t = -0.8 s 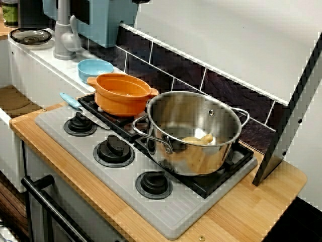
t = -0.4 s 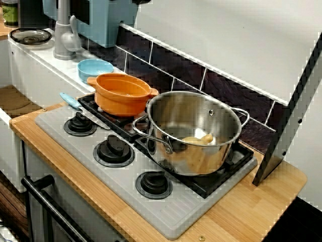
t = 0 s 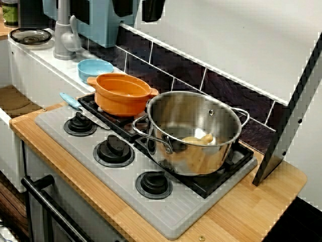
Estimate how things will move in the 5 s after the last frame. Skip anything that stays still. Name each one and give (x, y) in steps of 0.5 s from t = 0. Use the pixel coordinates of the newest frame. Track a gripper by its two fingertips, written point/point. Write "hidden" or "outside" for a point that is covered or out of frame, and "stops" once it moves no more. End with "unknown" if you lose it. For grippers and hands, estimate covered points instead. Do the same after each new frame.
black robot gripper: (123, 16)/(150, 21) (135, 29)/(161, 42) (148, 40)/(174, 54) (161, 49)/(189, 64) (171, 64)/(200, 81) (180, 81)/(209, 98) (184, 94)/(213, 112) (177, 110)/(203, 129) (167, 123)/(192, 142) (166, 125)/(191, 145) (167, 126)/(192, 145)

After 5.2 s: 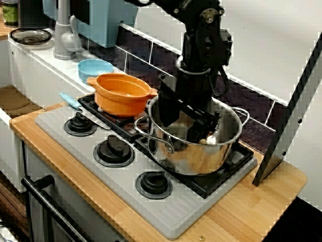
stainless steel pot: (194, 132) (184, 127) (179, 126) (176, 125) (176, 125) (176, 125) (176, 125) (176, 125) (176, 125) (176, 124) (174, 122)
toy chicken drumstick: (194, 144) (201, 130) (195, 127) (191, 125) (191, 125) (191, 125) (191, 125) (191, 125) (191, 125) (190, 125) (188, 123)
black robot gripper: (167, 126)/(192, 145) (157, 133)/(181, 150) (153, 132)/(175, 148) (160, 126)/(166, 129) (166, 100)/(172, 102) (162, 88)/(172, 92) (156, 86)/(181, 98) (154, 88)/(178, 103) (161, 90)/(180, 106) (166, 91)/(178, 107) (162, 99)/(171, 116)

